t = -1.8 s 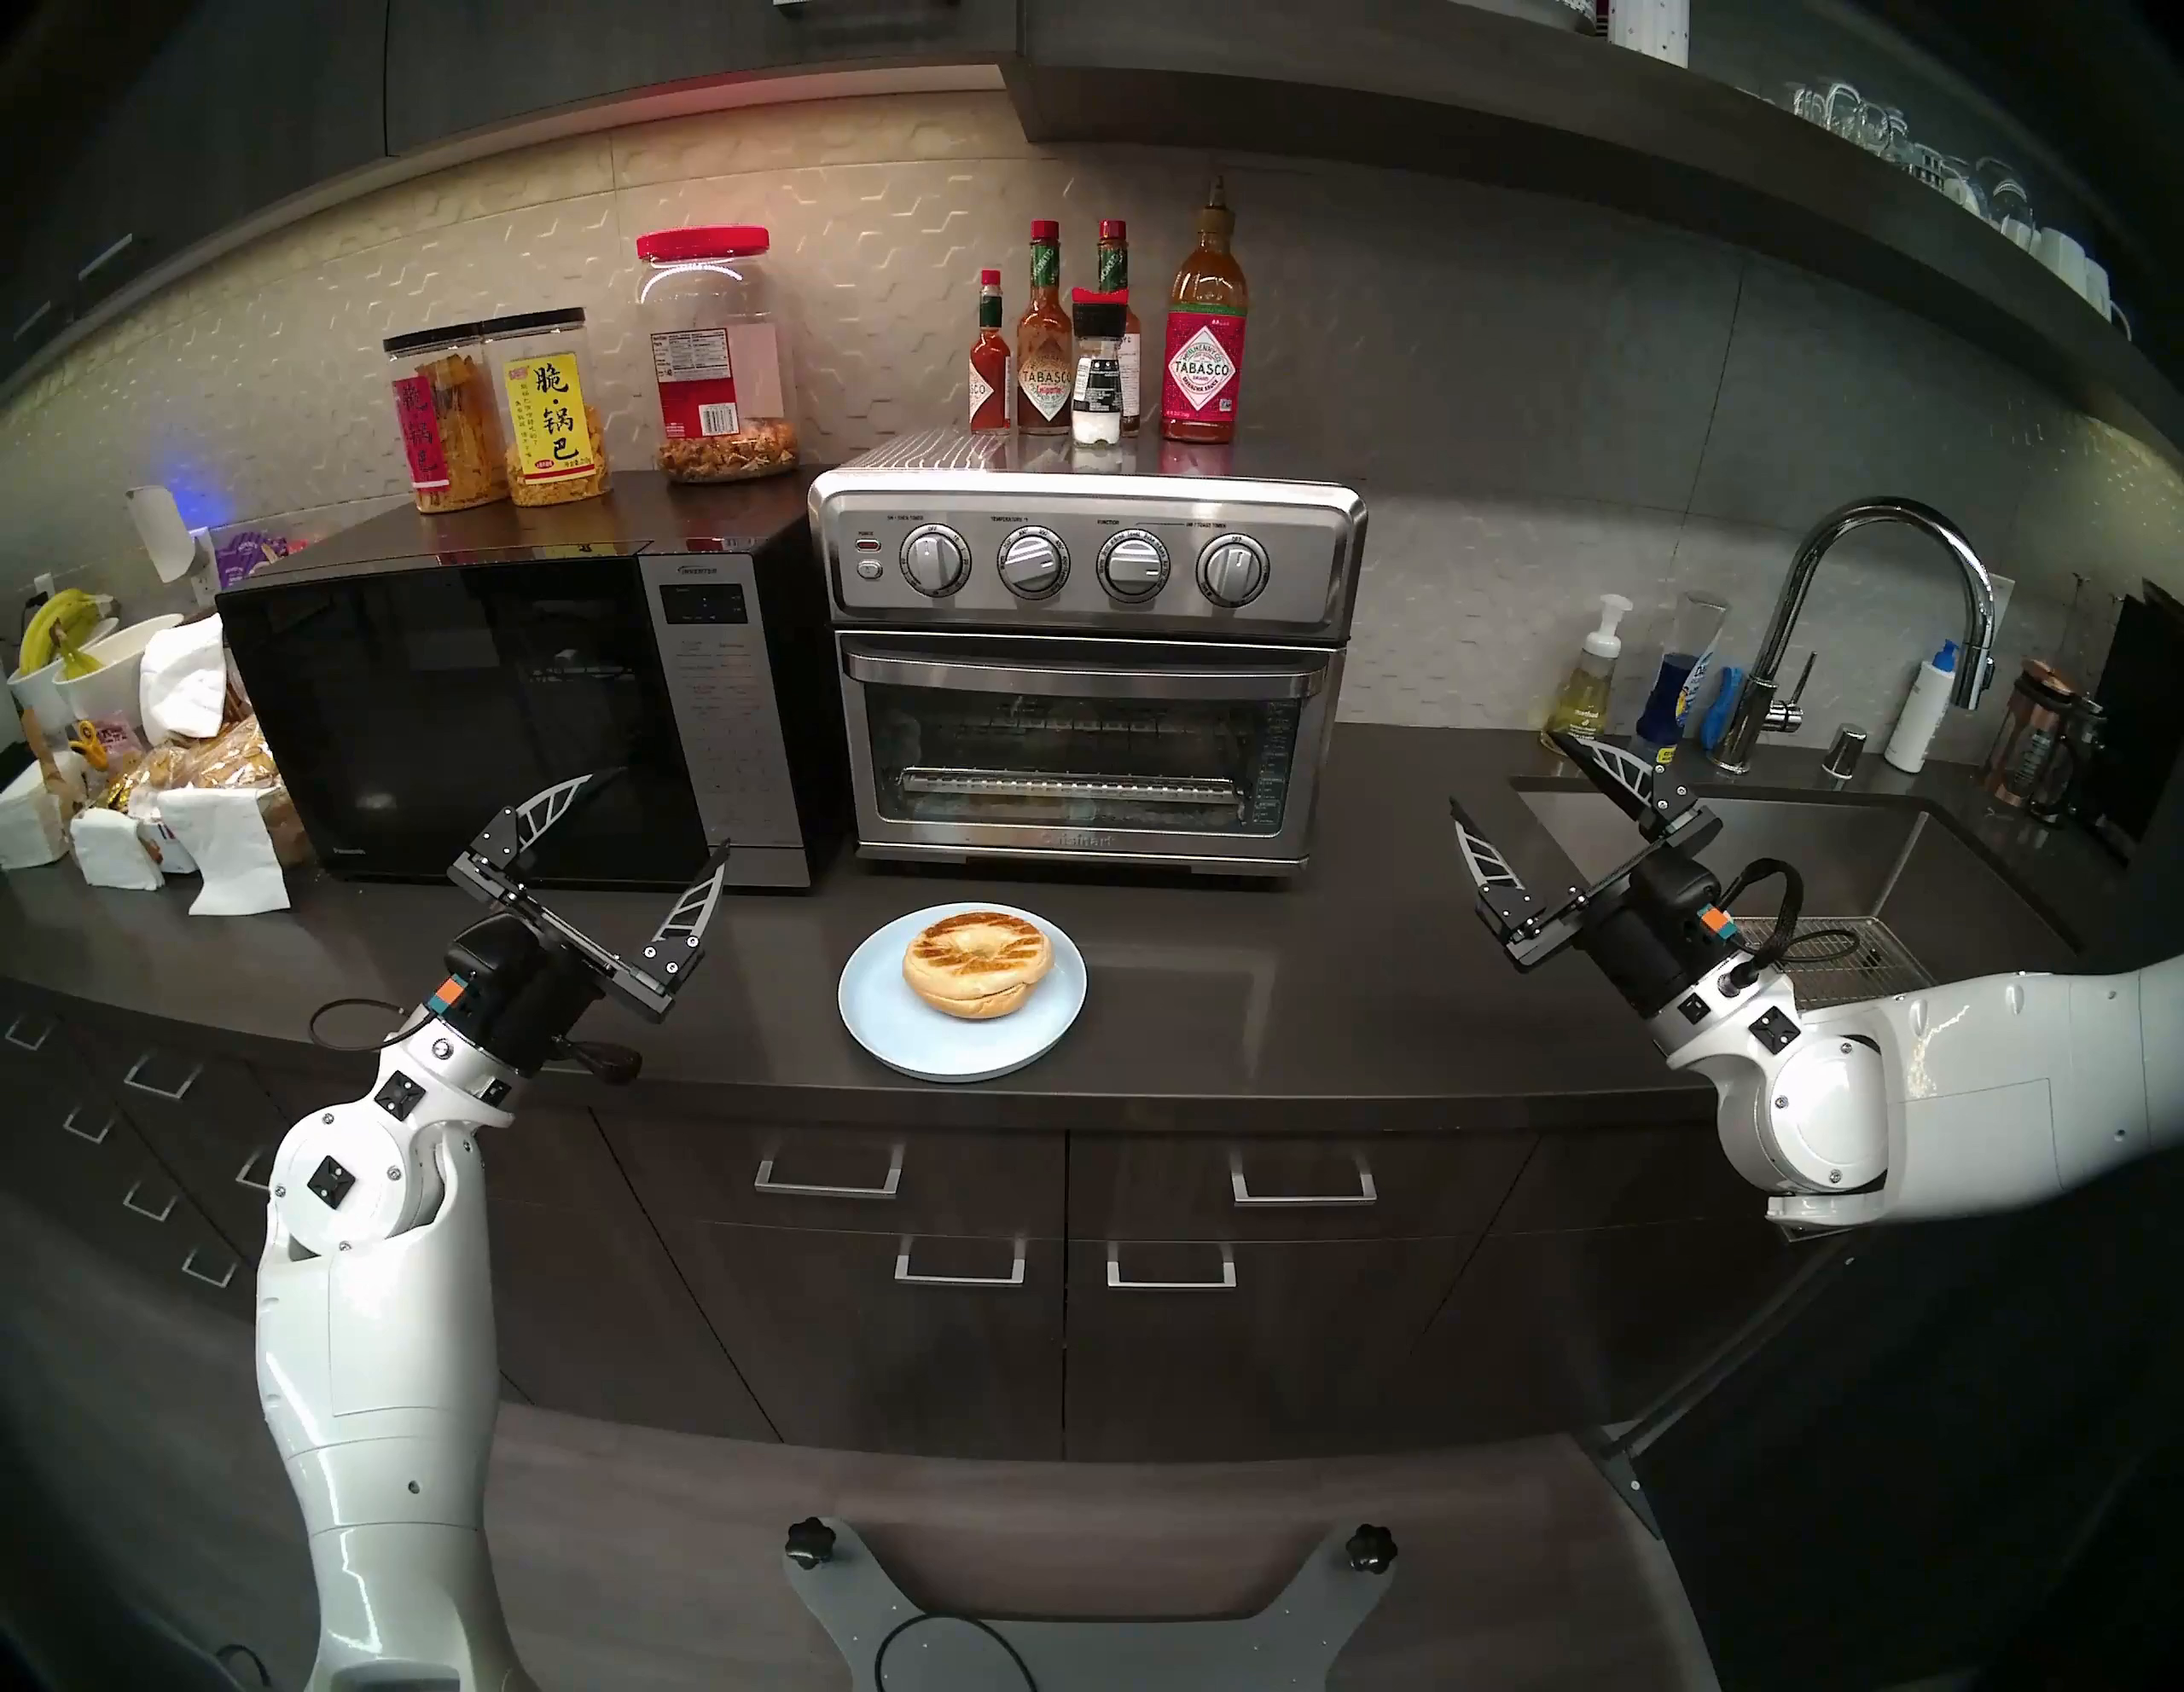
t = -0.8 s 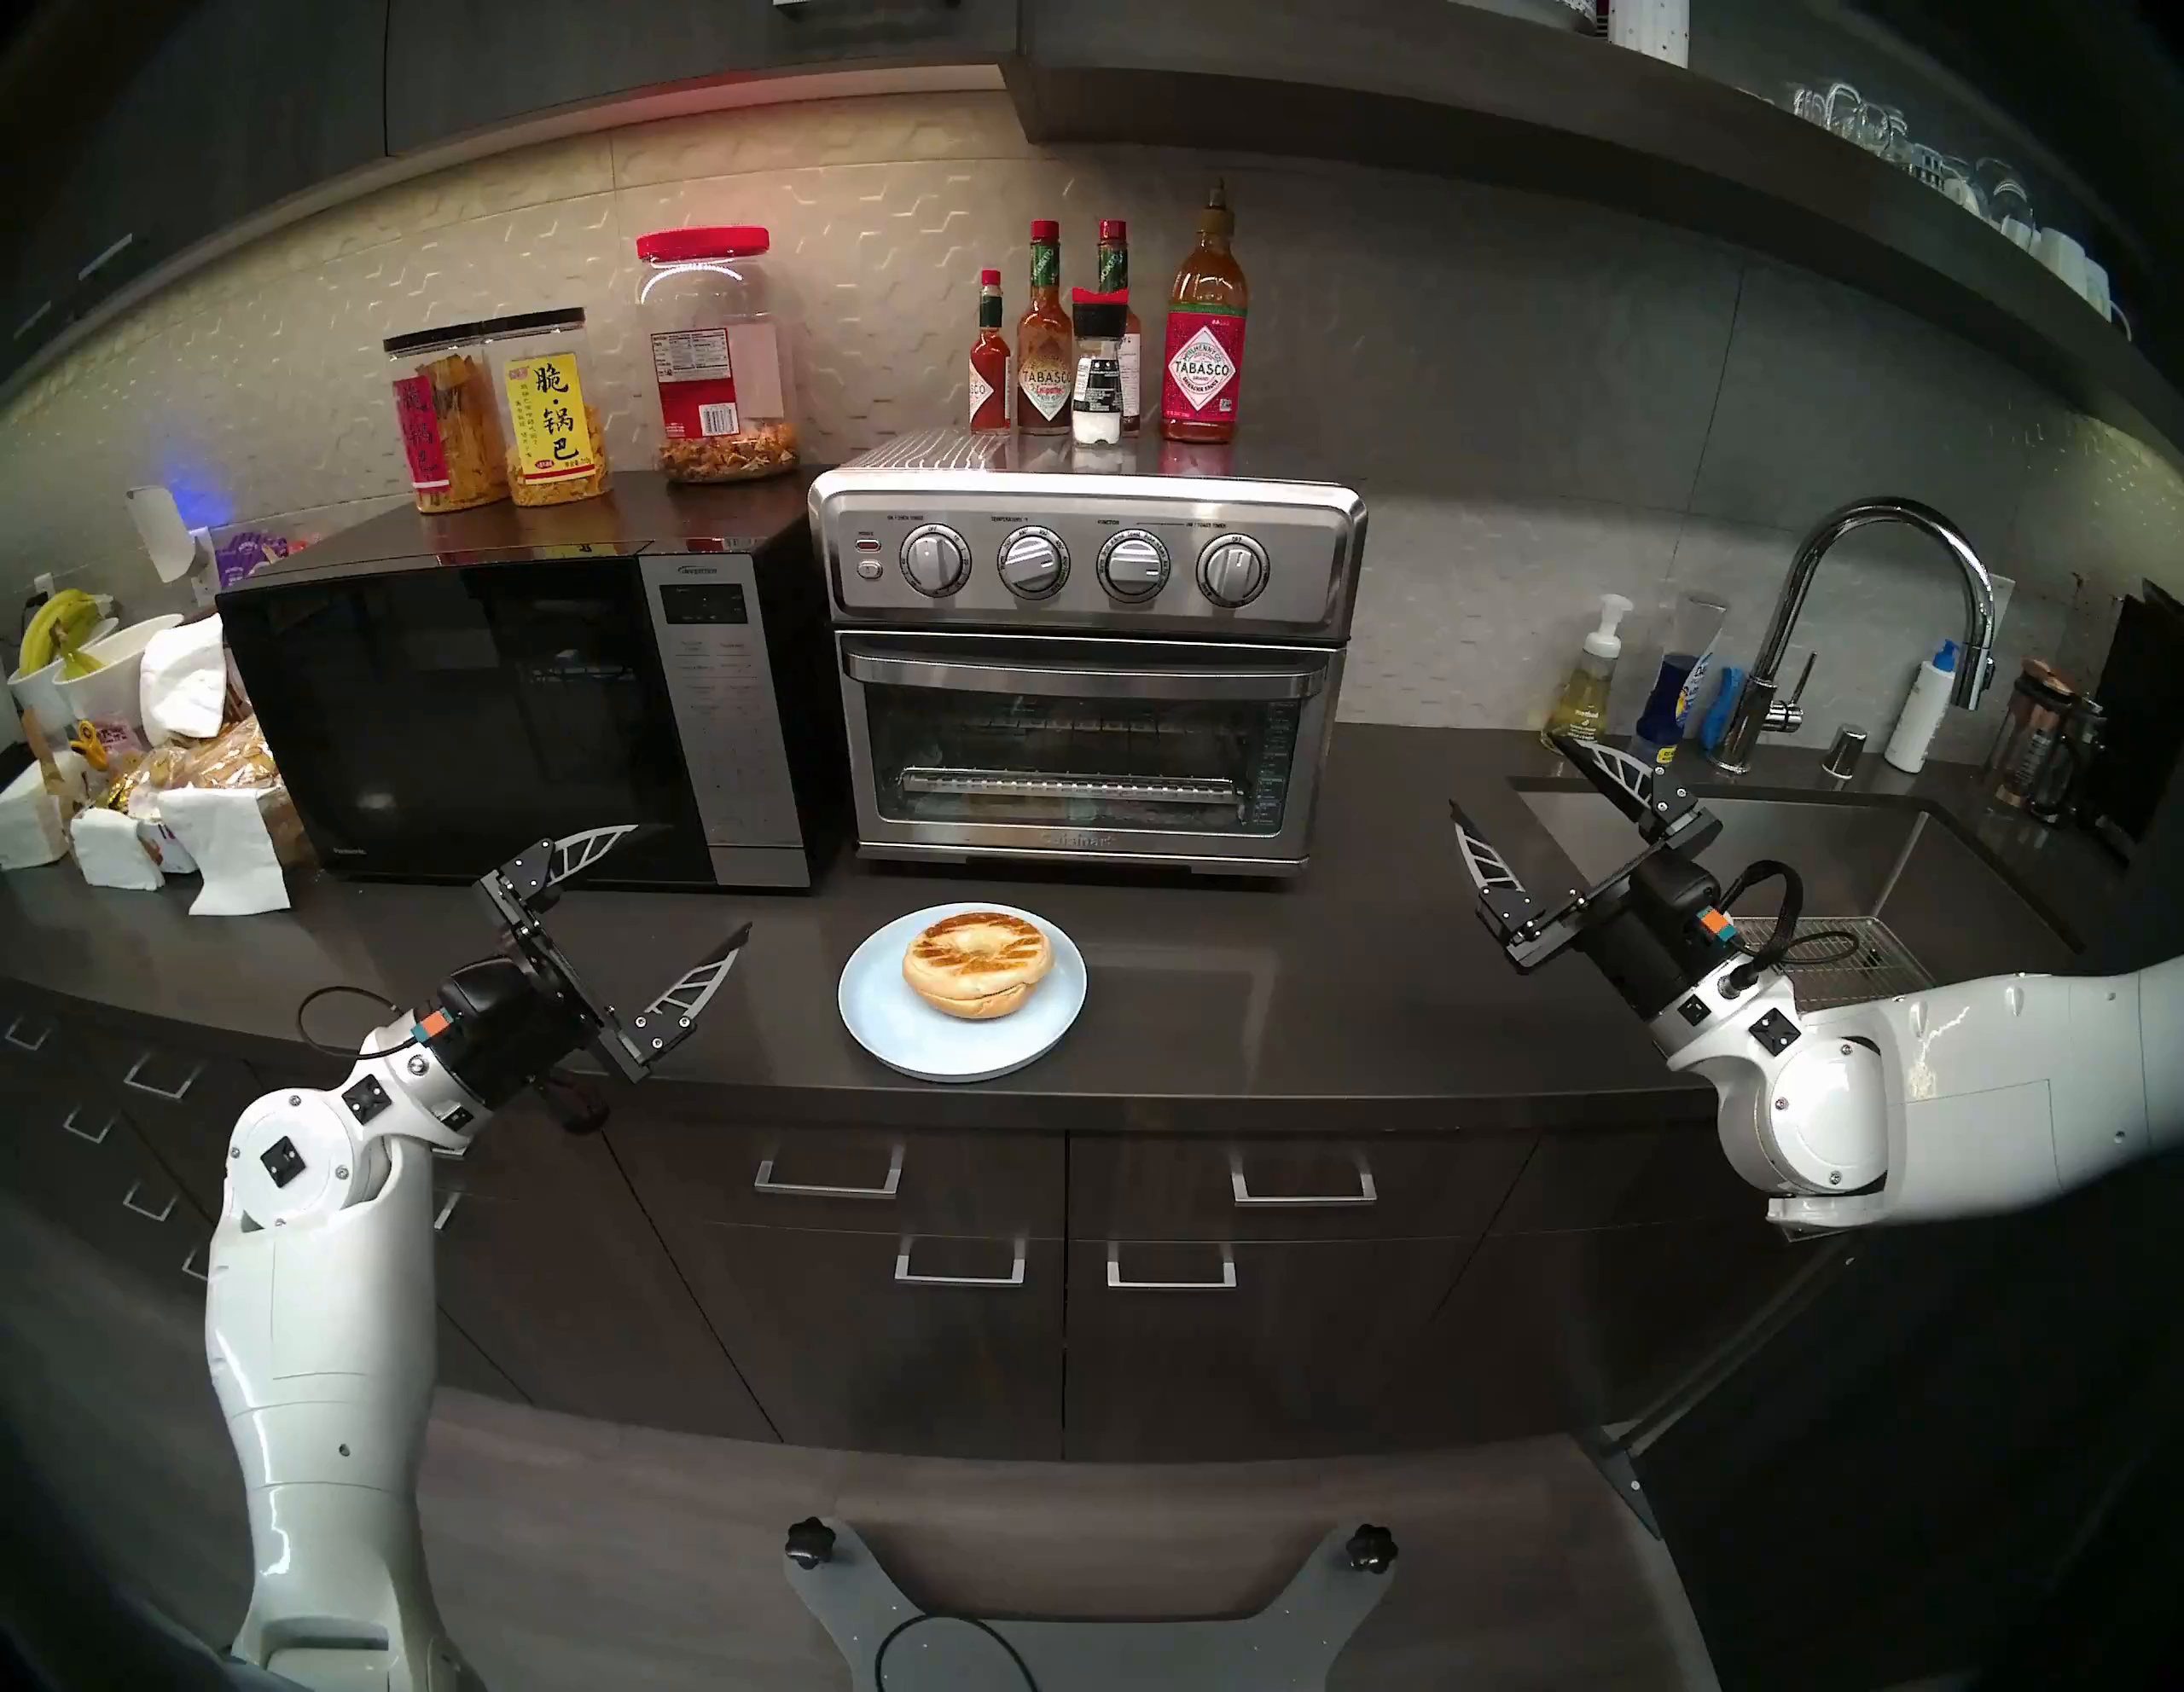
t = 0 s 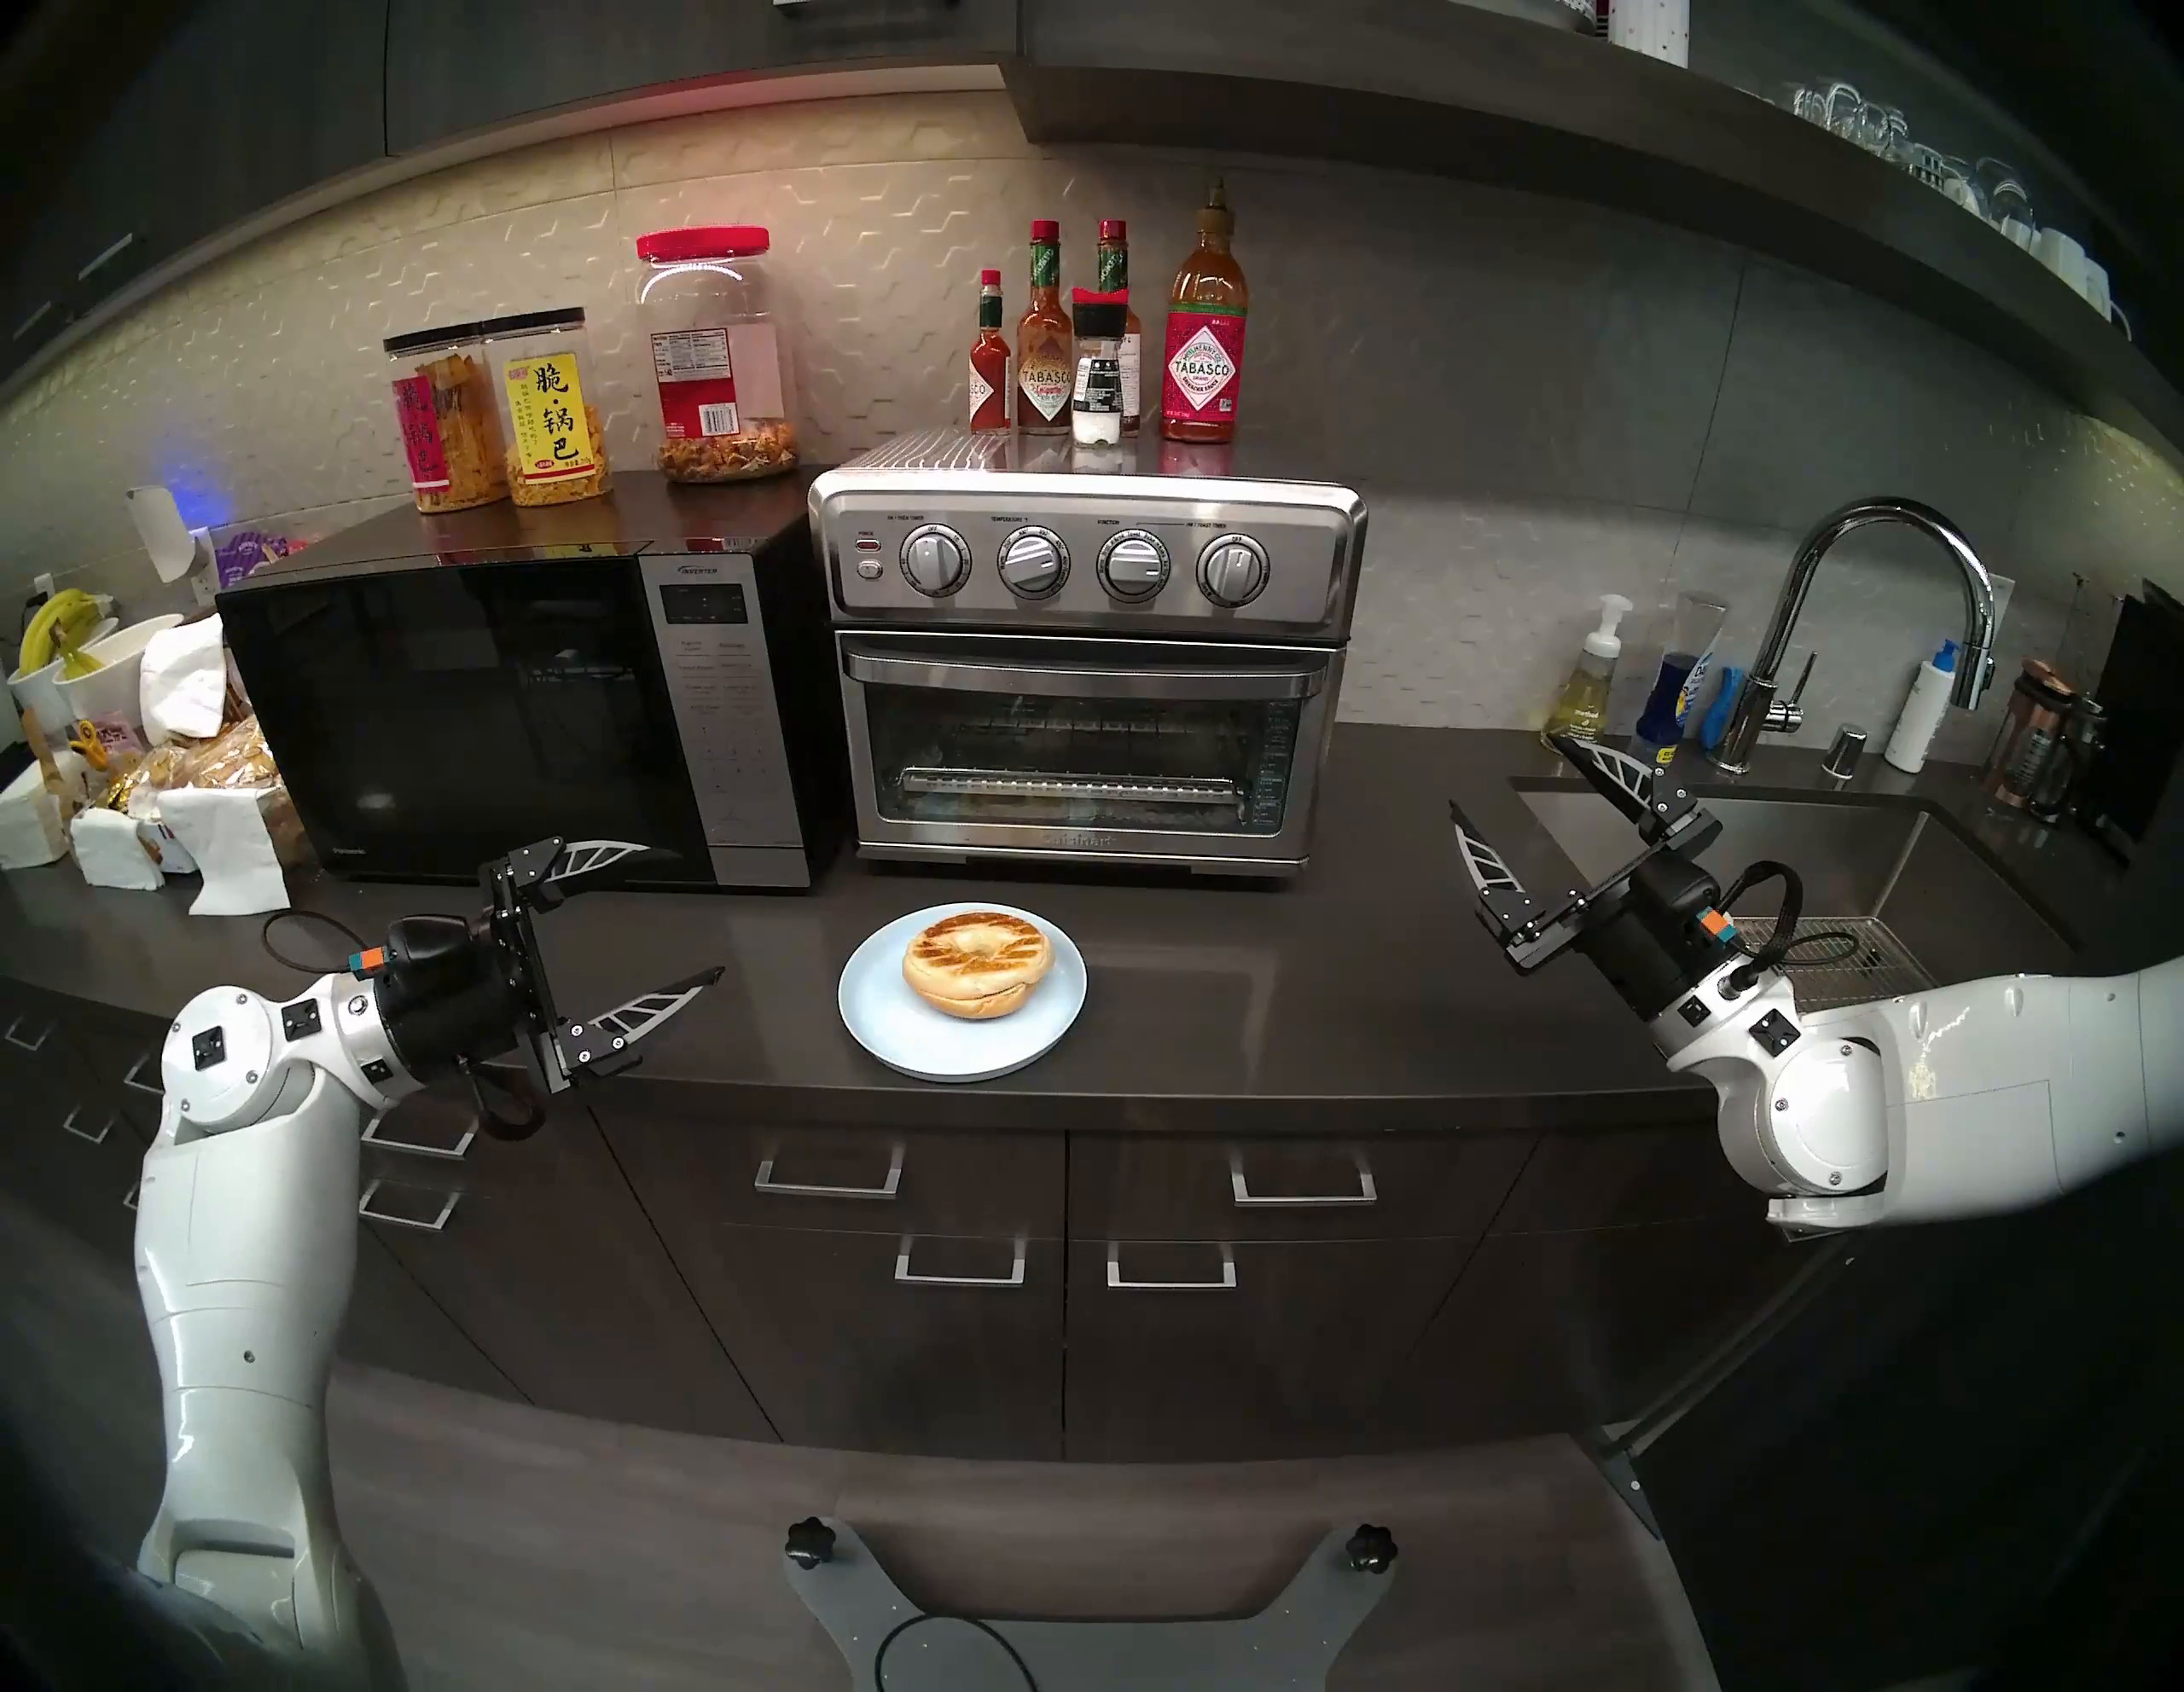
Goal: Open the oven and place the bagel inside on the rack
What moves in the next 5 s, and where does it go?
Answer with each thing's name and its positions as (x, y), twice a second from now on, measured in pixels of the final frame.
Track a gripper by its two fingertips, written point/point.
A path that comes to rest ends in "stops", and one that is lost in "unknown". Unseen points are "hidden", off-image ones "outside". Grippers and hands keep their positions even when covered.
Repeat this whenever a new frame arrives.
robot's left gripper: (671, 855)/(715, 963) (670, 847)/(702, 957) (692, 864)/(711, 972) (684, 847)/(701, 953) (696, 871)/(705, 973) (695, 904)/(692, 1008) (676, 923)/(661, 1035) (662, 937)/(638, 1054) (654, 922)/(633, 1040) (654, 899)/(643, 1018) (654, 904)/(643, 1025)

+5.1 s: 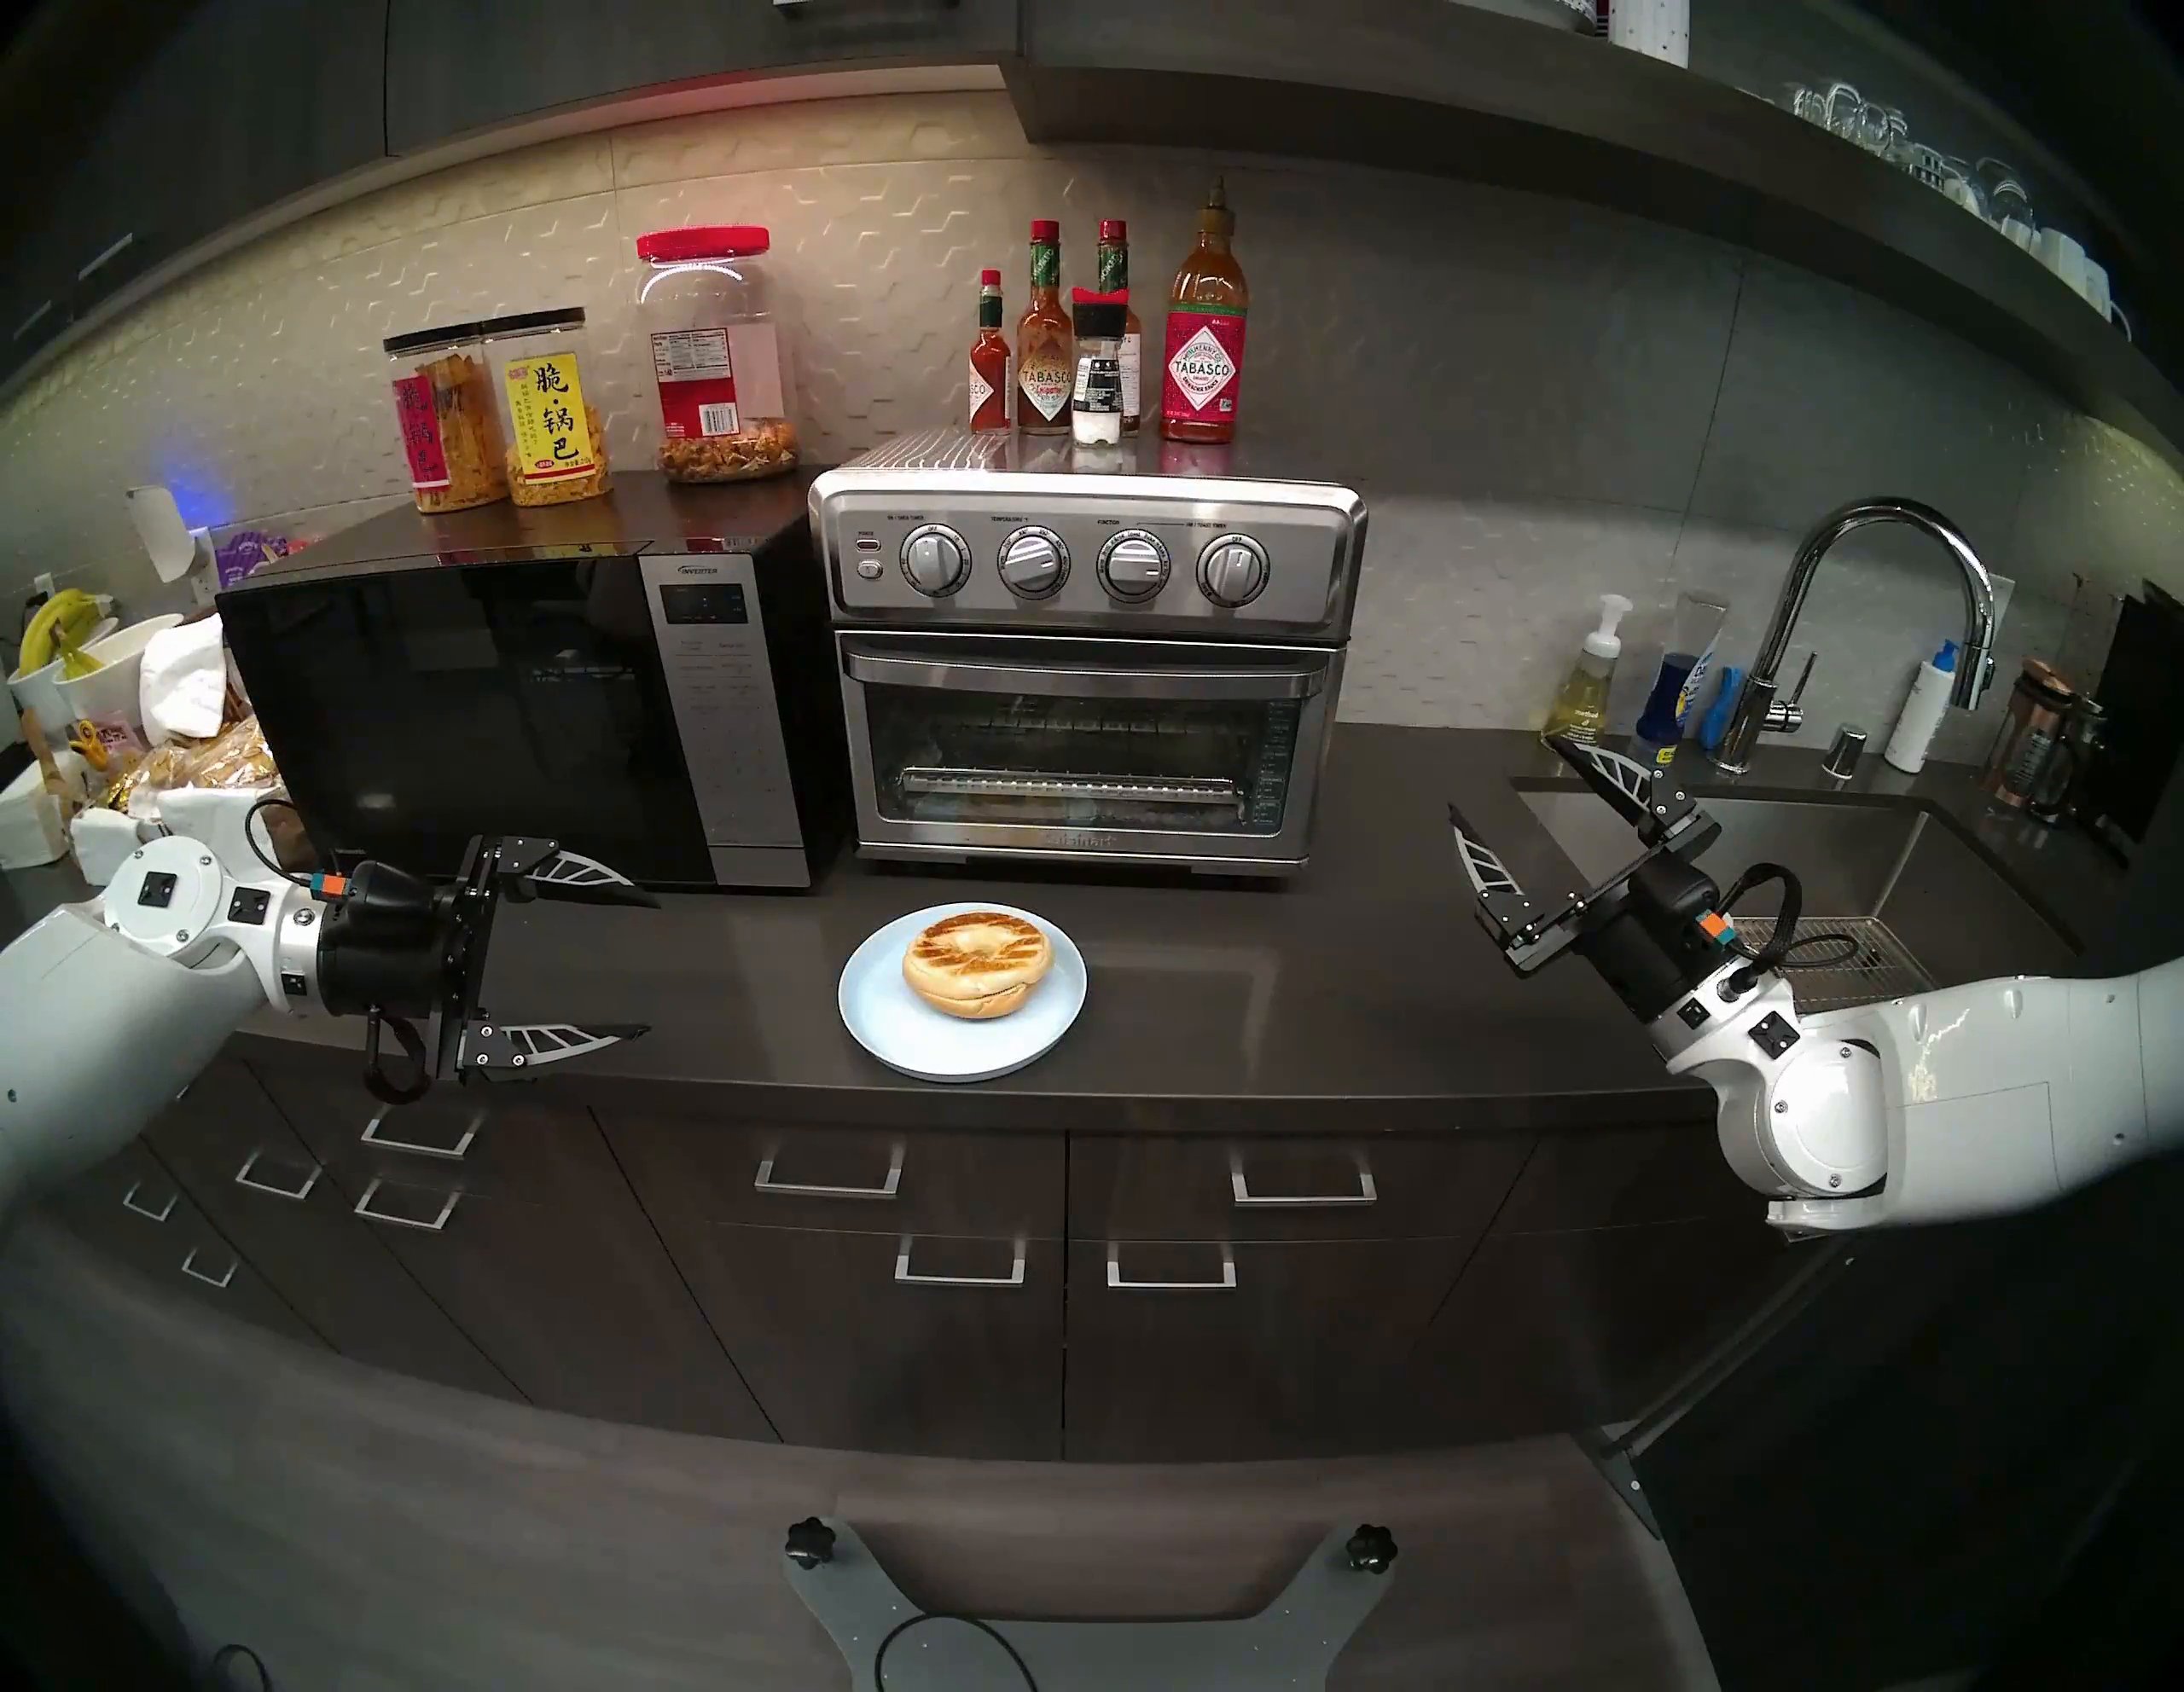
robot's left gripper: (653, 906)/(641, 1026) (631, 881)/(629, 1000) (621, 862)/(627, 979) (624, 857)/(633, 975) (574, 840)/(588, 955) (413, 785)/(440, 891) (424, 743)/(458, 846) (509, 710)/(544, 811) (590, 681)/(623, 781) (636, 637)/(668, 737) (676, 563)/(708, 669)

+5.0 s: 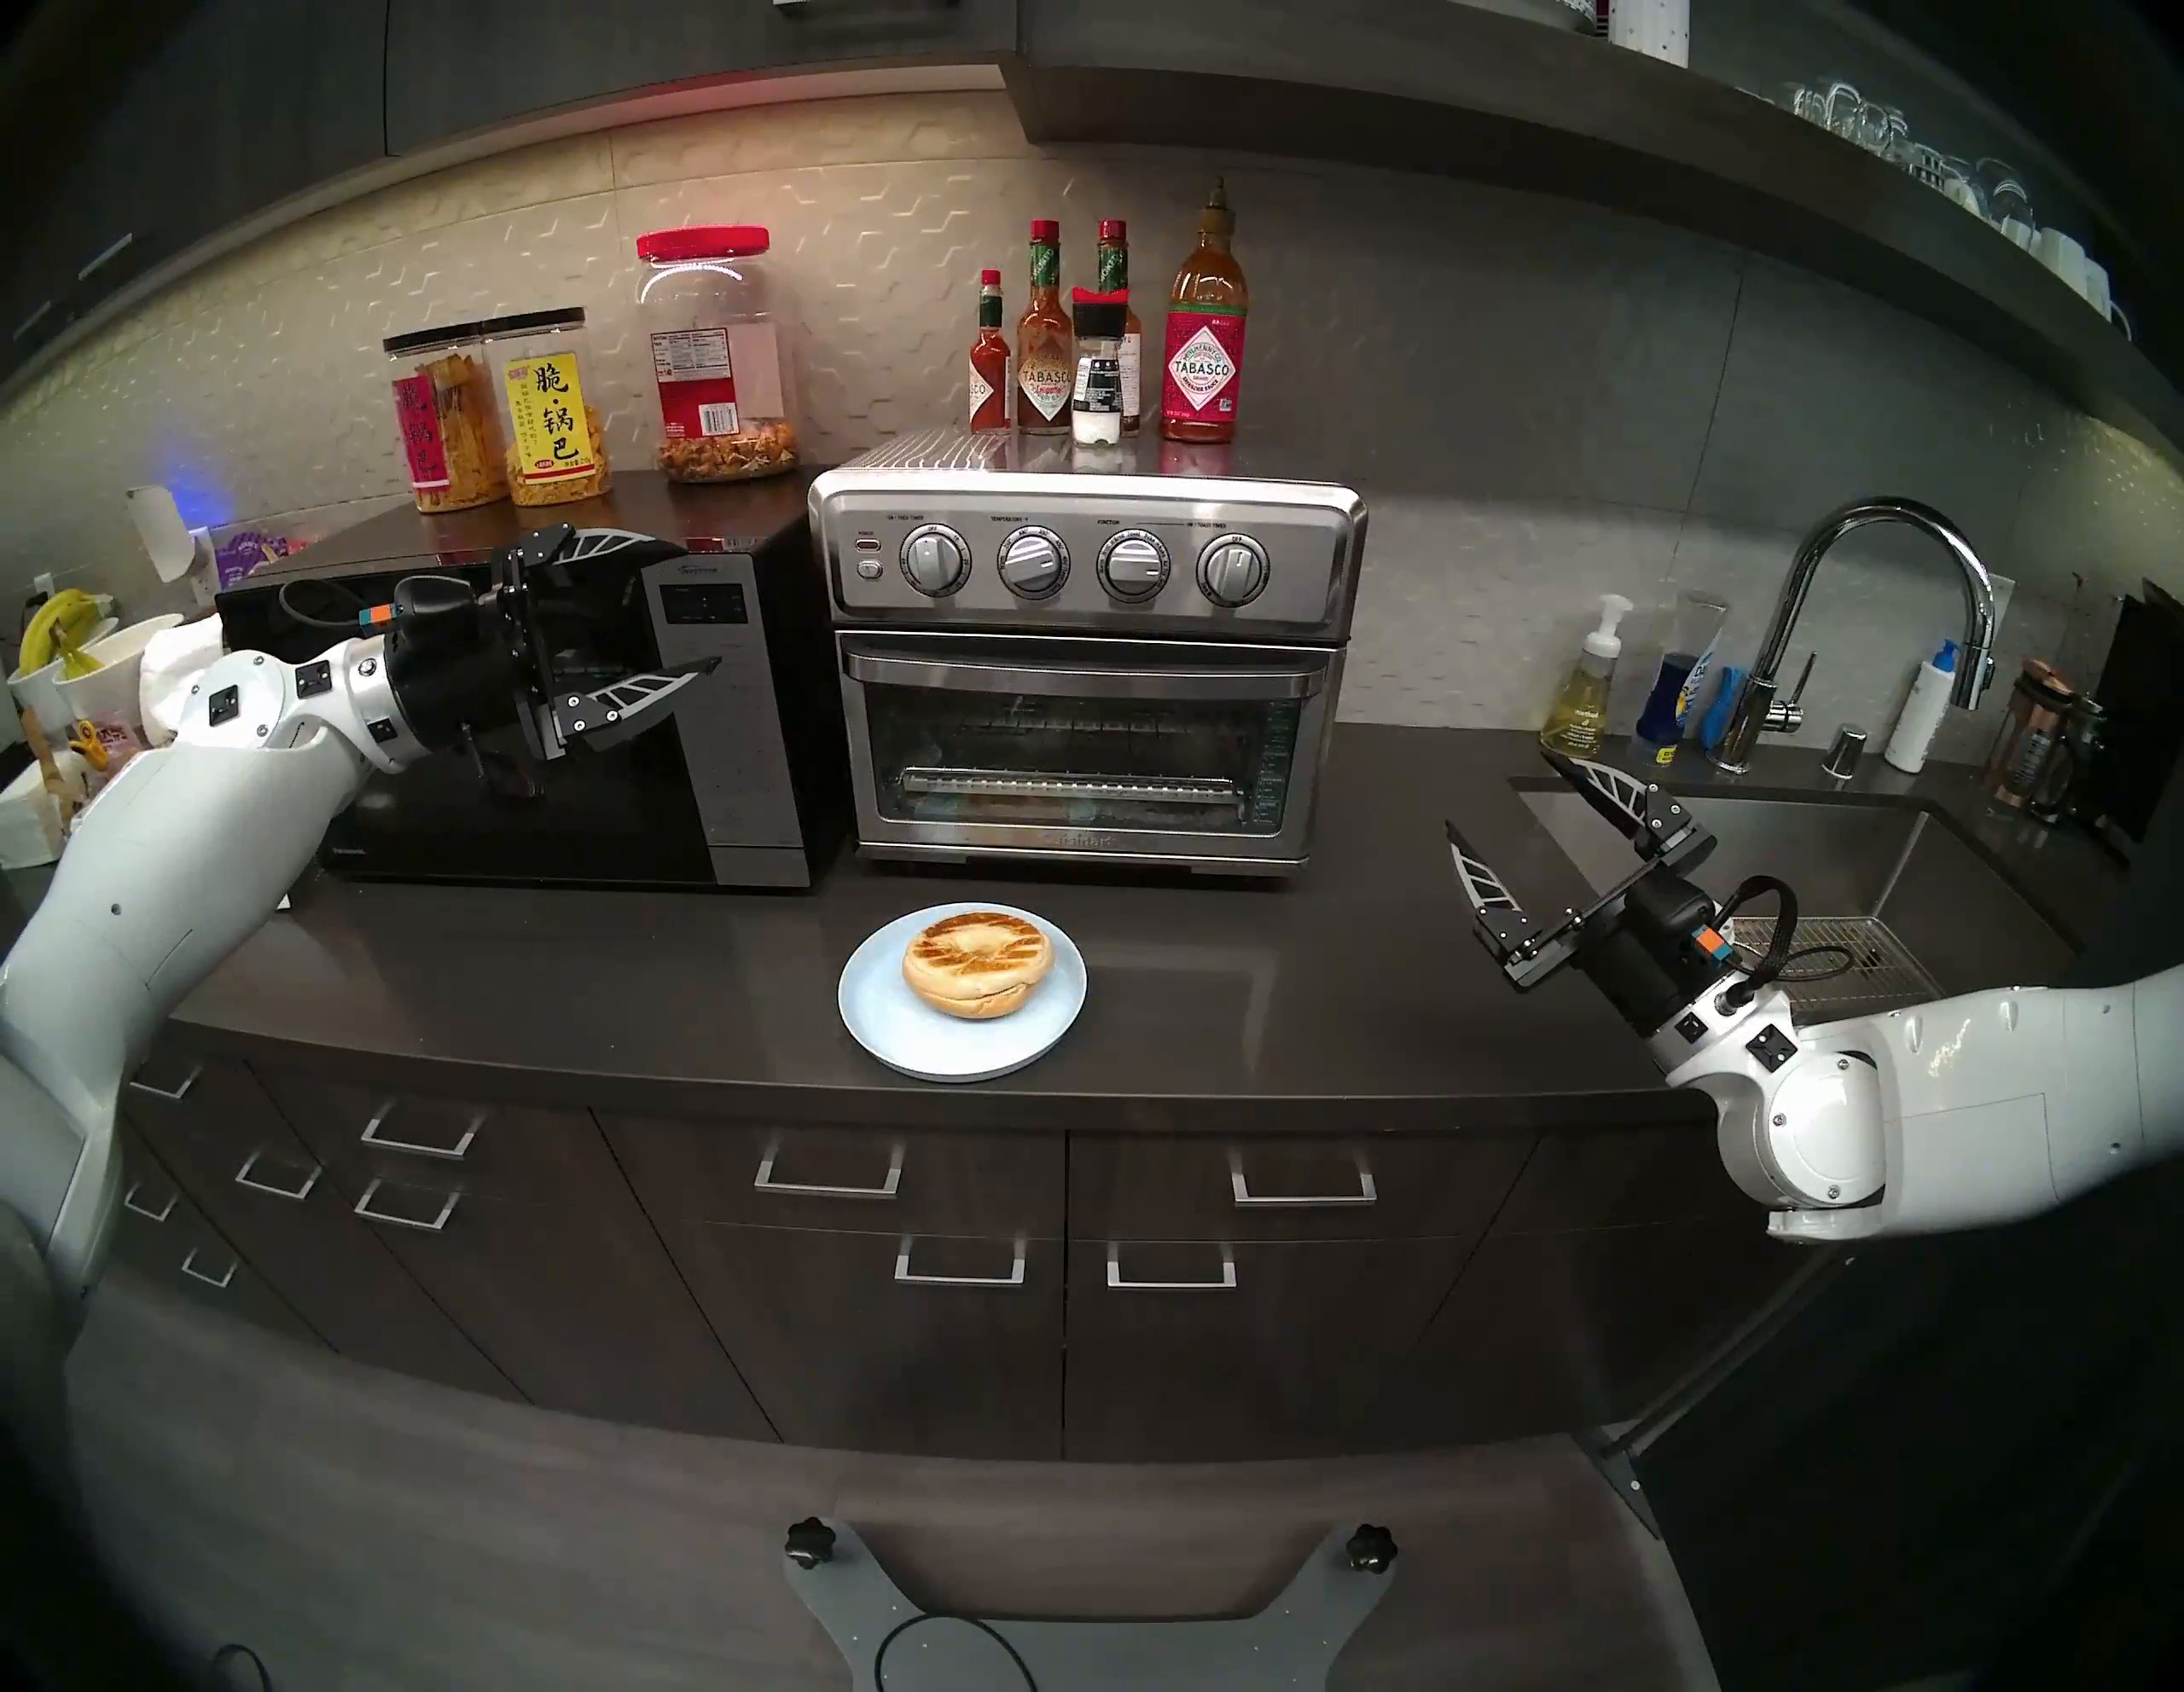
robot's left gripper: (676, 563)/(708, 669) (681, 517)/(714, 625) (749, 587)/(774, 690) (824, 648)/(840, 743) (816, 639)/(829, 729) (818, 631)/(828, 716) (994, 605)/(984, 708) (1145, 695)/(1102, 828) (1093, 746)/(1058, 901) (1033, 791)/(1021, 959) (916, 827)/(917, 973)

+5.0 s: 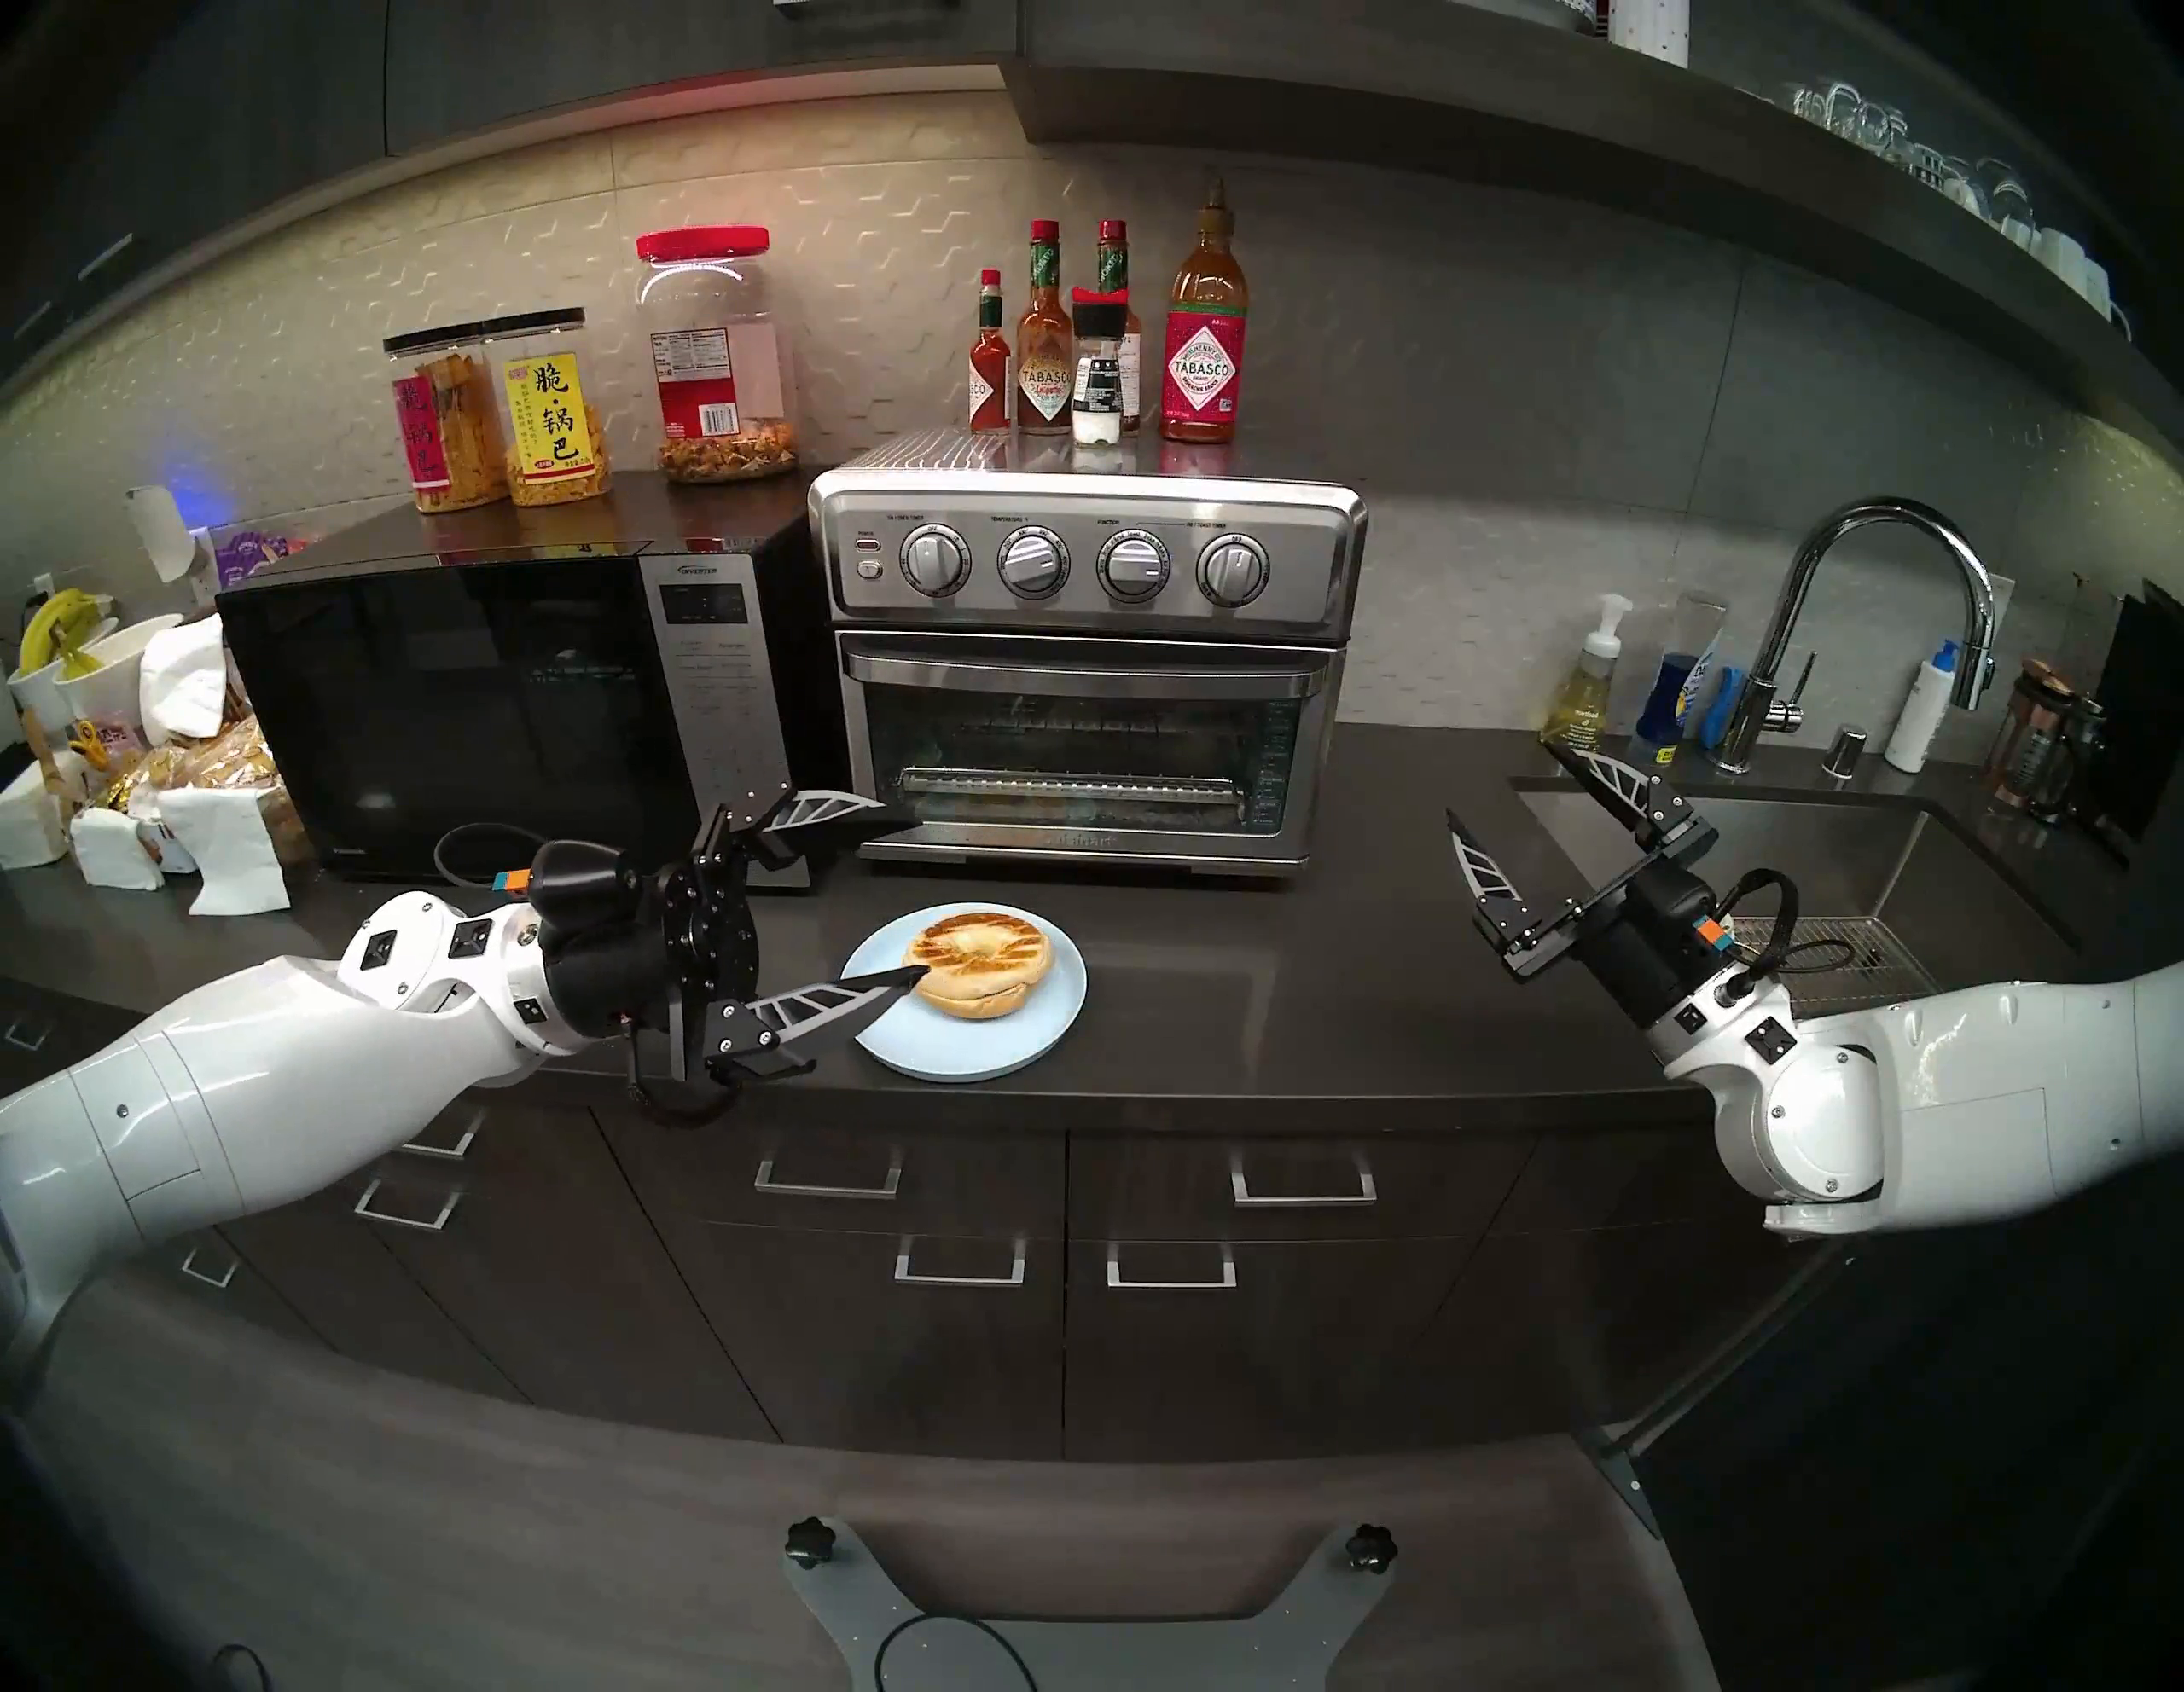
robot's left gripper: (916, 827)/(917, 973) (897, 818)/(911, 957) (905, 863)/(914, 1008) (850, 906)/(843, 1051) (738, 925)/(715, 1051) (750, 906)/(691, 1022) (784, 778)/(740, 887) (683, 629)/(693, 682) (610, 543)/(630, 580) (644, 597)/(660, 627) (634, 582)/(679, 667)

